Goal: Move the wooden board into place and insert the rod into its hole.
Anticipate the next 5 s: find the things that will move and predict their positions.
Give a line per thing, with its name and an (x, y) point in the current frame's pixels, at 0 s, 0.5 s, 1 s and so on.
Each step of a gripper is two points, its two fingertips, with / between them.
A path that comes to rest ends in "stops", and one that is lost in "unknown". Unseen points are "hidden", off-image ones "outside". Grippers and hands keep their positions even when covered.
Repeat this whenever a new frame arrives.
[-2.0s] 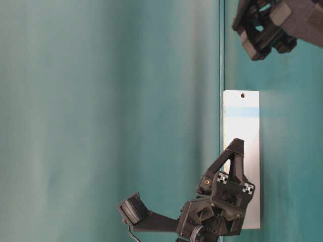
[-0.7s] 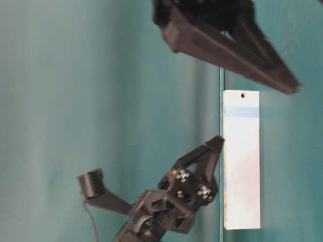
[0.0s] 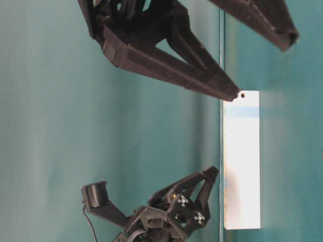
white wooden board with blue tape: (242, 160) (242, 160) (242, 160) (242, 160) (242, 161) (215, 146) (223, 104) (254, 54) (274, 33) (286, 33) (297, 33)
left gripper: (216, 169)/(210, 169) (253, 178)/(227, 182) (255, 176)/(230, 183) (261, 163)/(234, 171) (257, 166)/(245, 170) (230, 148)/(219, 153) (240, 105)/(230, 111) (273, 42)/(262, 51) (294, 13)/(282, 21) (305, 7)/(293, 12) (317, 2)/(304, 3)
right gripper: (235, 97)/(291, 43) (237, 93)/(291, 41) (233, 95)/(283, 47) (240, 89)/(290, 40) (240, 89)/(290, 40) (214, 91)/(258, 41) (173, 88)/(204, 37) (144, 88)/(165, 37) (134, 87)/(152, 35) (137, 85)/(158, 34) (140, 82)/(164, 32)

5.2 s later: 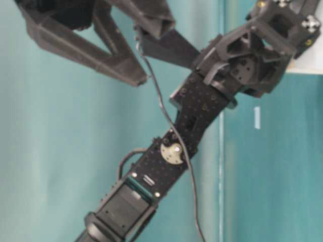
left gripper: (320, 0)/(308, 0) (321, 7)/(314, 11) (322, 32)/(321, 40) (322, 48)/(322, 57) stops
right gripper: (141, 82)/(167, 32) (152, 77)/(178, 25) (161, 70)/(186, 20) (202, 84)/(220, 37) (267, 117)/(275, 74) (322, 146)/(322, 106) outside outside outside outside outside

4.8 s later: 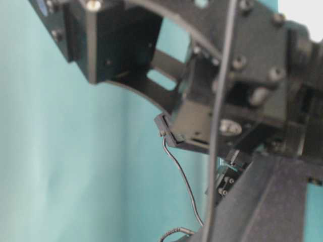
short wooden rod: hidden hidden hidden (238, 151) (190, 99) (161, 56) (184, 46) (226, 49) (254, 44) (272, 46) (277, 44)
right gripper: outside outside outside (239, 186)/(235, 173) (184, 125)/(185, 115) (150, 74)/(154, 68) (170, 58)/(176, 54) (212, 61)/(218, 56) (239, 57)/(247, 52) (257, 59)/(265, 54) (264, 56)/(271, 50)

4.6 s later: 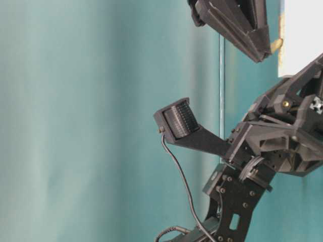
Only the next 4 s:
short wooden rod: (275, 46) (277, 43) (279, 41) (280, 39) (280, 39) stops
left gripper: (322, 49)/(322, 57) (322, 49)/(322, 57) (322, 49)/(322, 57) (322, 49)/(322, 57) (322, 49)/(322, 57) (322, 49)/(322, 57) (322, 50)/(322, 58) (322, 63)/(319, 69) (322, 102)/(319, 104)
right gripper: (260, 60)/(268, 54) (265, 55)/(272, 49) (269, 50)/(277, 44) (267, 47)/(277, 40) (257, 49)/(273, 38) (238, 48)/(257, 35) (198, 35)/(213, 22) (210, 23)/(225, 9) (220, 12)/(233, 0)

